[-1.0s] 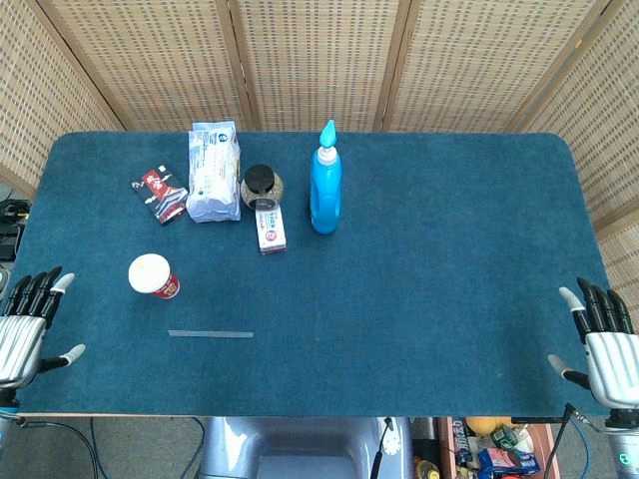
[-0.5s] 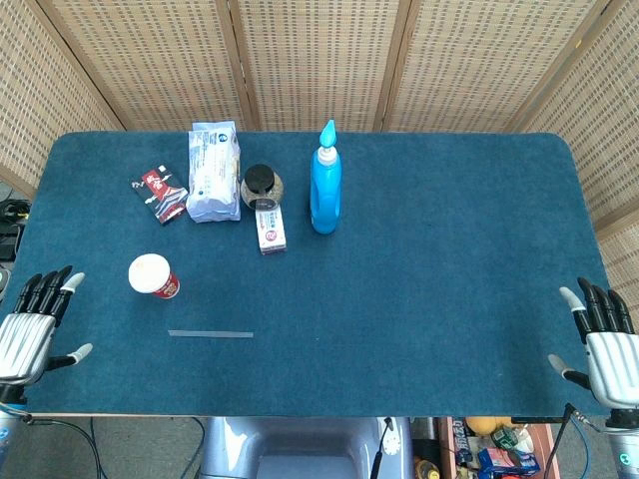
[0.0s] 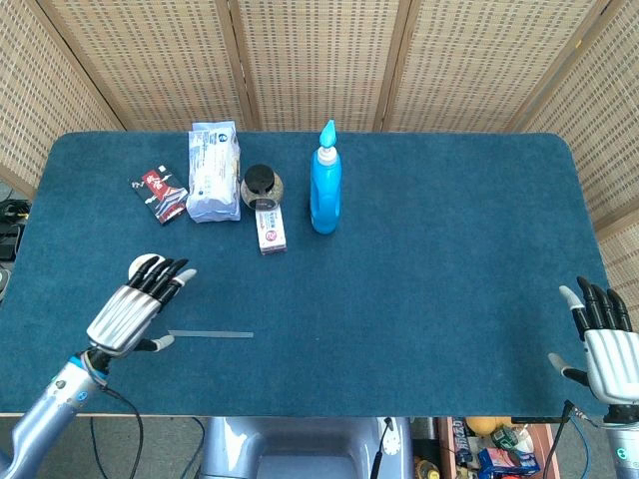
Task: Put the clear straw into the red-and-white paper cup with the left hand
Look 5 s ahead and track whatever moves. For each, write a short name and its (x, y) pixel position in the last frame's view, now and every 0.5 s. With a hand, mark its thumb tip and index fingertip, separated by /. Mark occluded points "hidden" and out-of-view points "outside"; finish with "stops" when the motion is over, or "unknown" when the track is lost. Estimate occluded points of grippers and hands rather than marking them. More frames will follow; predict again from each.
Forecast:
clear straw: (211, 334) (211, 334) (211, 334) (211, 334) (211, 334) (211, 332) (214, 327) (217, 319) (197, 290) (141, 261) (127, 254)
left robot hand: (173, 338)/(195, 271) (216, 342)/(233, 306) (233, 342)/(244, 318) (240, 341)/(248, 323) (240, 341)/(247, 325) (242, 341)/(246, 328) (243, 339)/(245, 332) (245, 330)/(247, 323) (224, 294)/(225, 286) (148, 249)/(146, 244) (125, 237)/(122, 233)
right robot hand: (549, 354)/(561, 287) (551, 353)/(563, 285) (551, 353)/(563, 286) (551, 353)/(563, 286) (551, 353)/(563, 286) (550, 354)/(563, 286) (549, 354)/(562, 287) (548, 355)/(559, 288) (544, 357)/(554, 290) (540, 358)/(547, 290) (540, 358)/(547, 290)

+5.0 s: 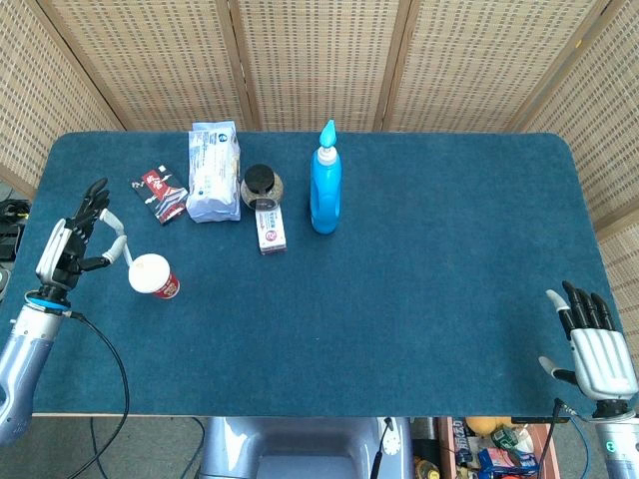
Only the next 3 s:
clear straw: (127, 254) (133, 253) (133, 256) (138, 258) (141, 263) stops
left robot hand: (125, 237)/(122, 233) (129, 237)/(125, 234) (130, 241)/(127, 236) (133, 242)/(130, 237) (134, 245)/(131, 242) (140, 251)/(138, 247) (131, 251)/(114, 213)

